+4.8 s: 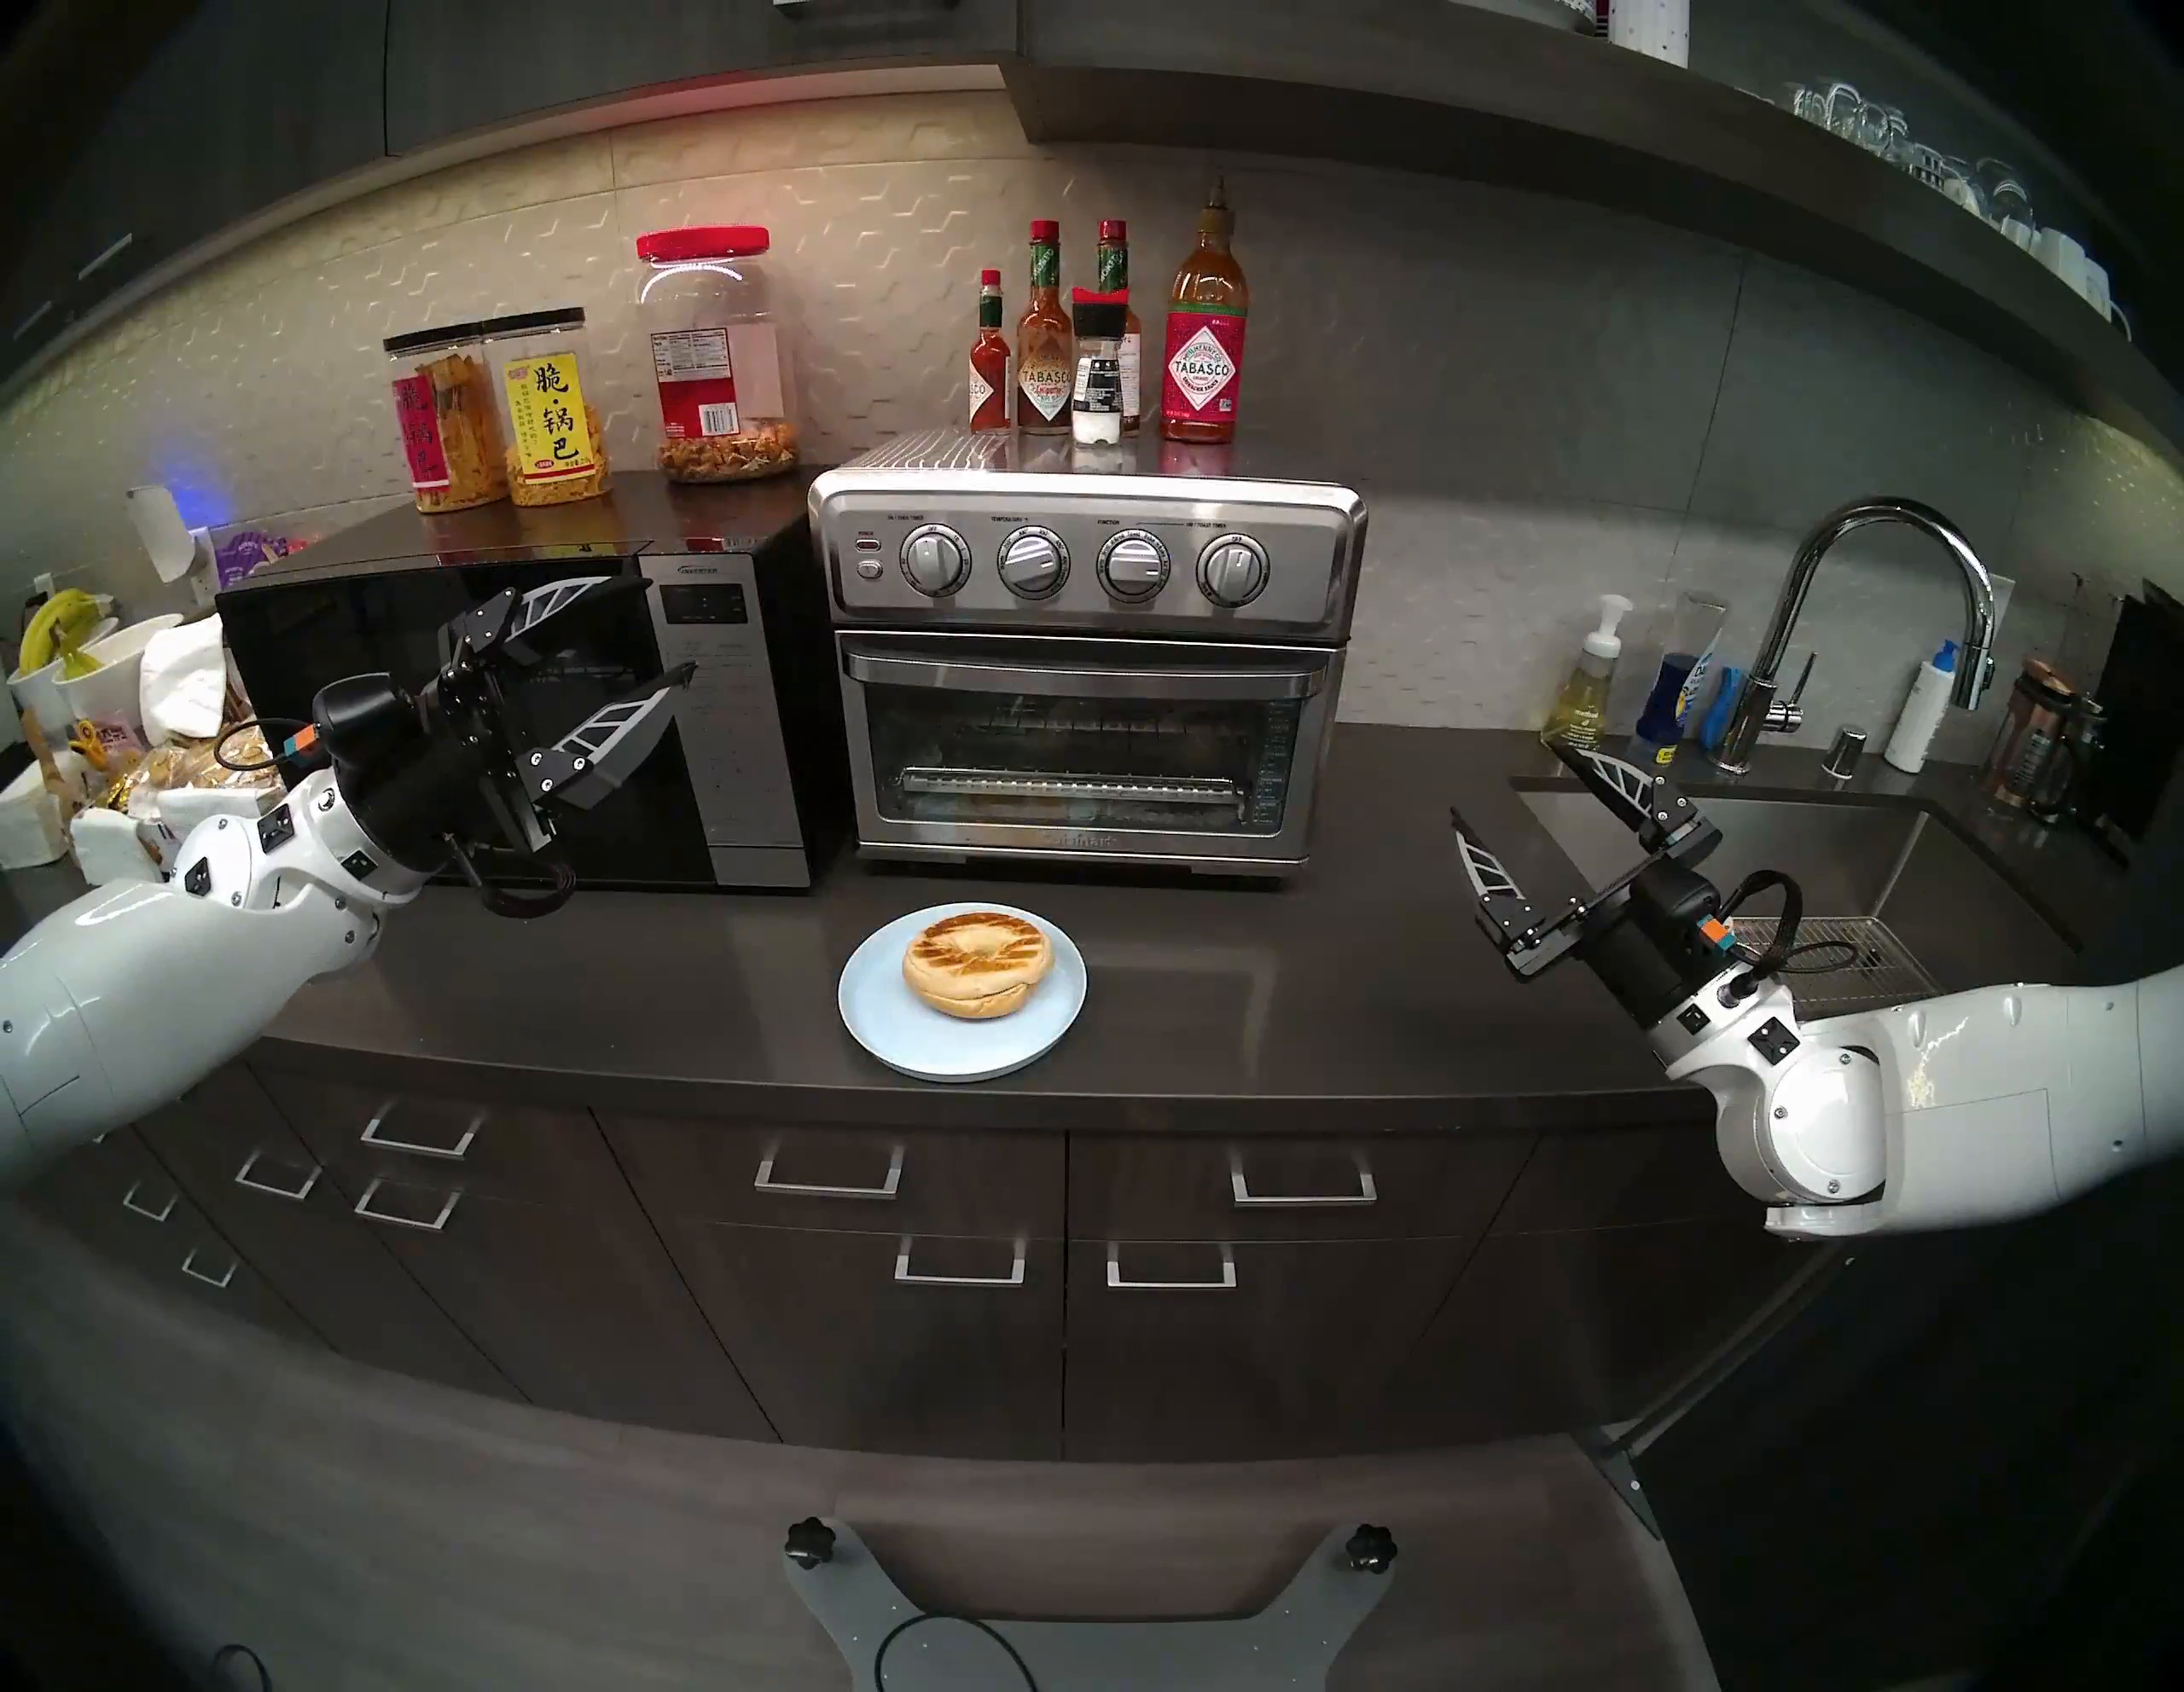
robot's left gripper: (640, 584)/(684, 670) (581, 548)/(646, 641) (637, 582)/(690, 686) (638, 630)/(682, 731) (658, 721)/(687, 823) (668, 769)/(680, 868) (671, 787)/(679, 881) (654, 770)/(668, 859) (711, 905)/(730, 979) (729, 968)/(743, 1059) (715, 961)/(738, 1051)

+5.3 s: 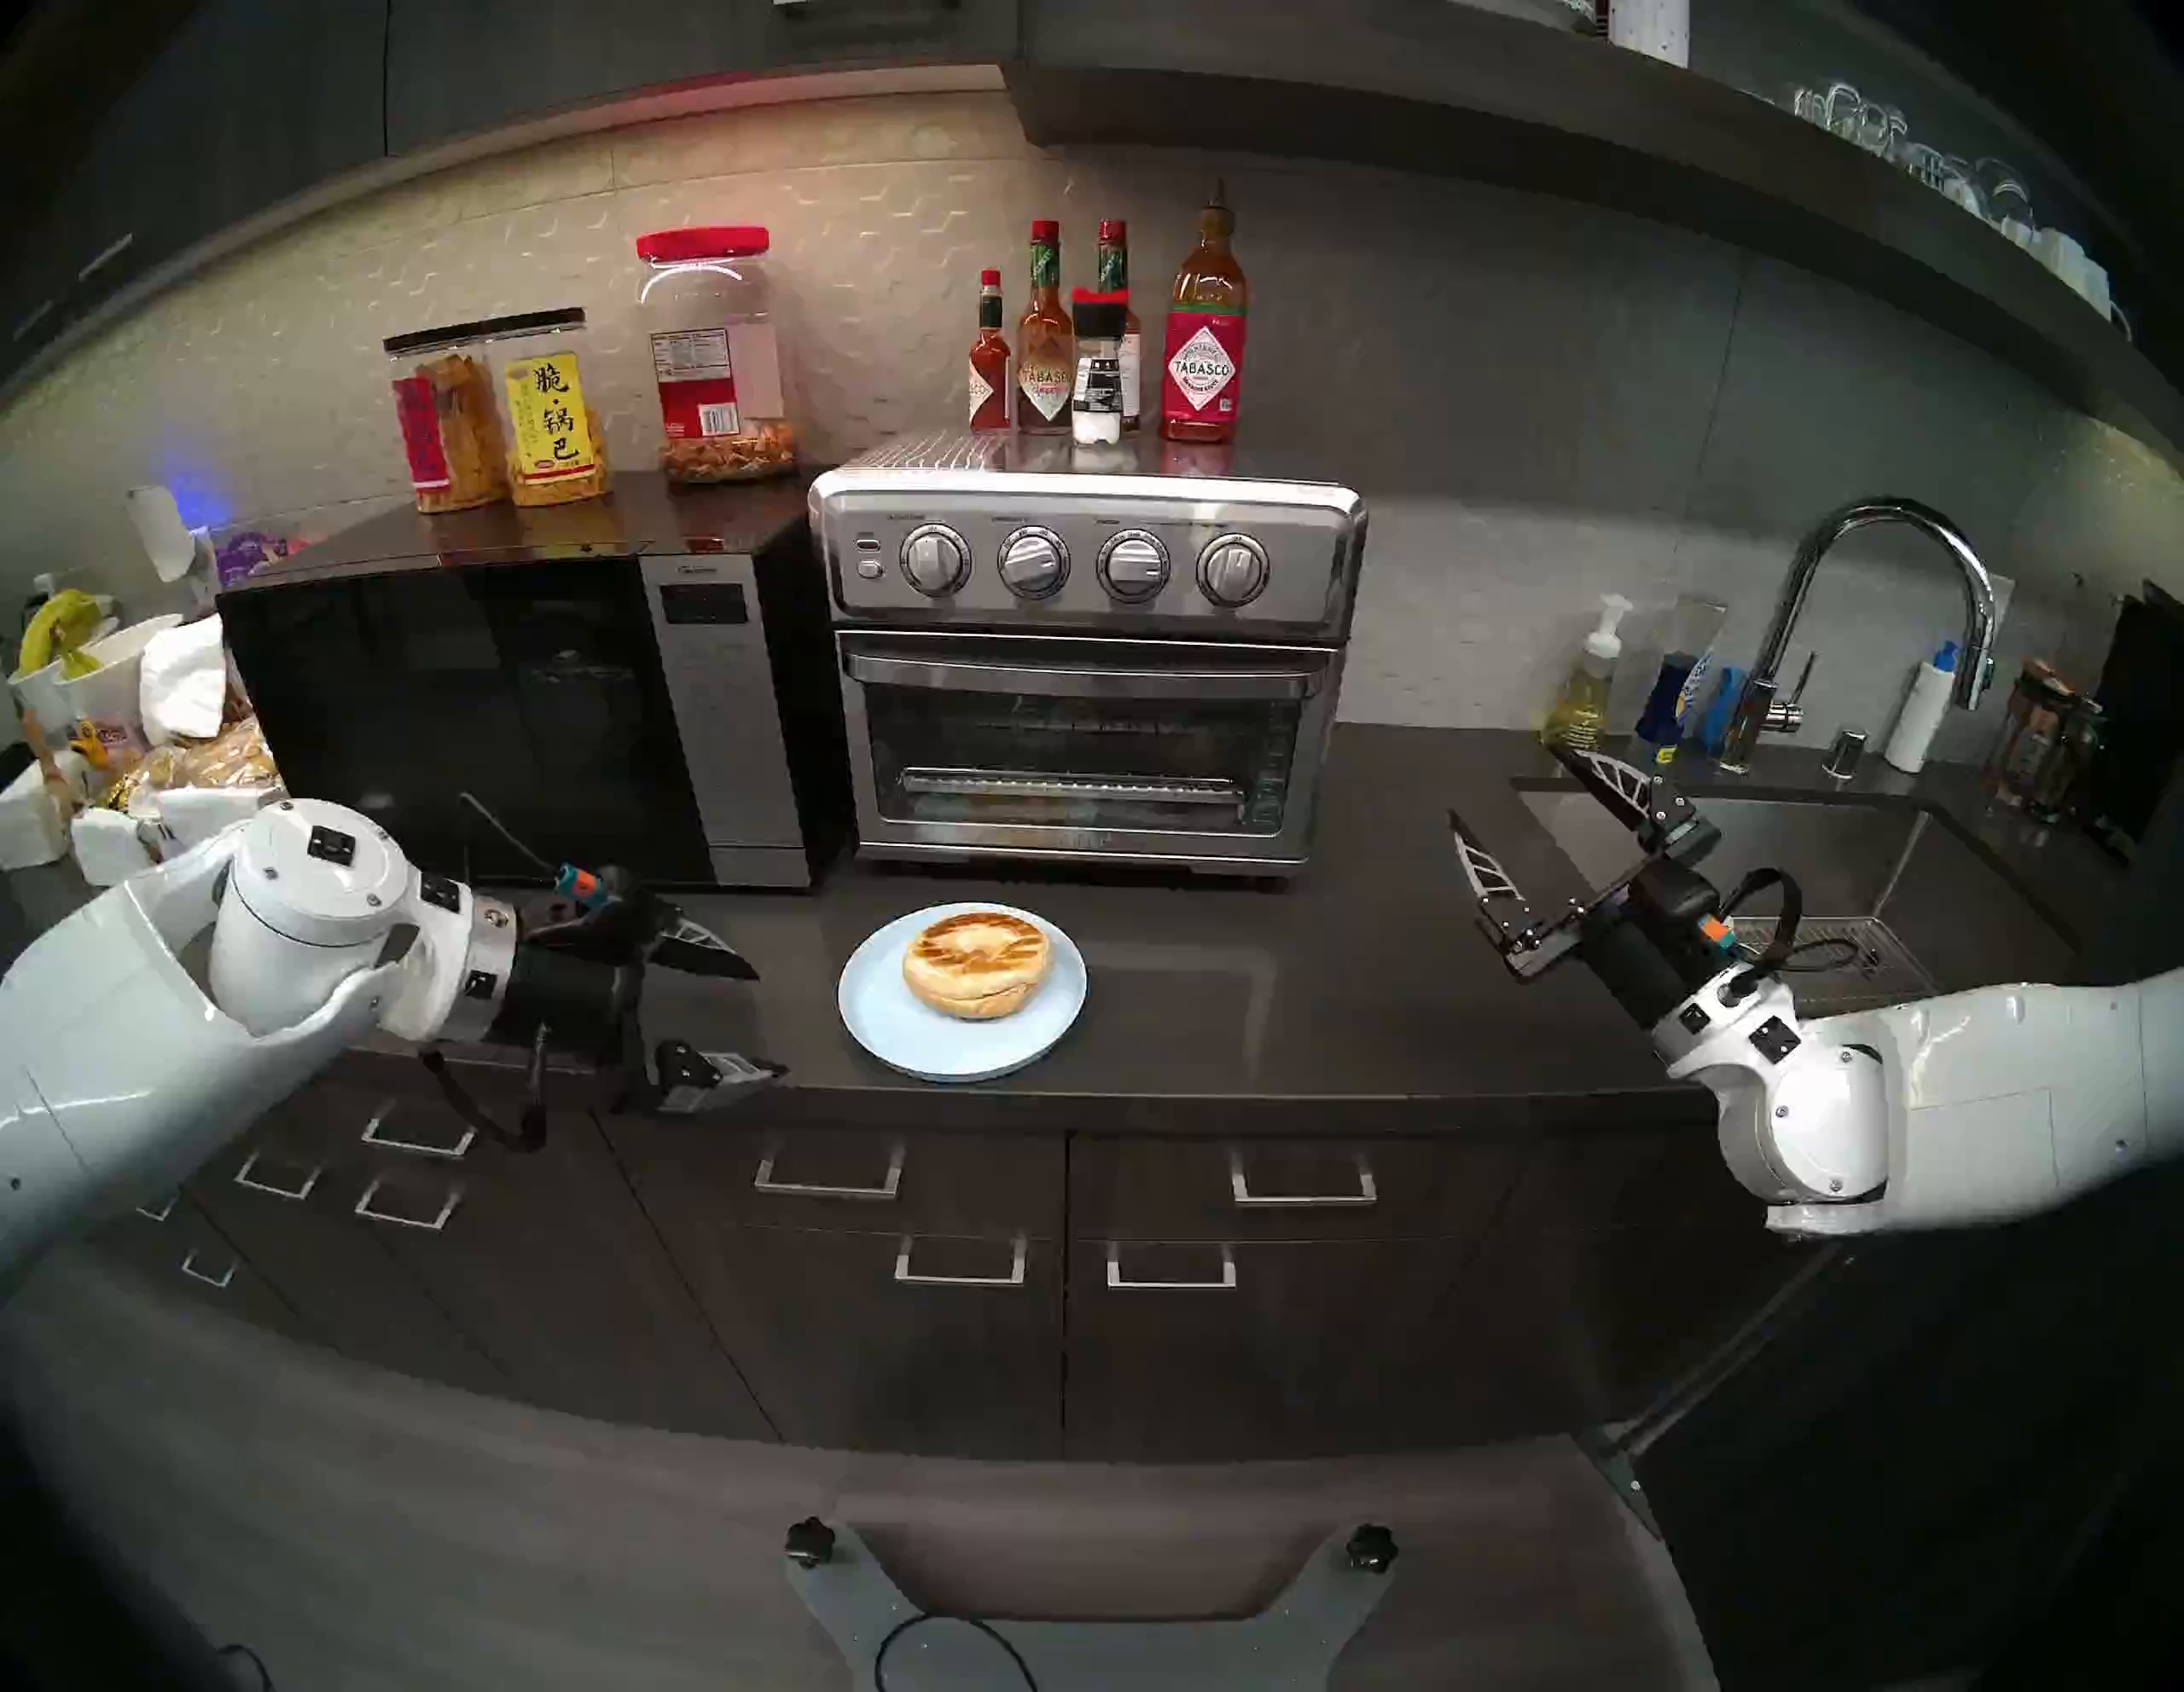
light blue plate: (962, 993) (962, 993) (962, 993) (962, 993) (962, 993) (962, 993) (950, 987) (899, 967) (881, 990) (832, 994) (783, 997)
toasted bagel: (976, 962) (976, 962) (976, 962) (976, 962) (976, 962) (976, 962) (963, 956) (910, 936) (894, 956) (844, 960) (794, 963)
robot's left gripper: (752, 977)/(780, 1068) (789, 959)/(806, 1057) (825, 989)/(818, 1092) (882, 1016)/(868, 1115) (867, 1019)/(849, 1117) (867, 1021)/(855, 1114) (869, 1000)/(859, 1089) (872, 1042)/(870, 1050) (833, 1074)/(833, 1079) (790, 1070)/(790, 1075) (741, 1080)/(740, 1085)

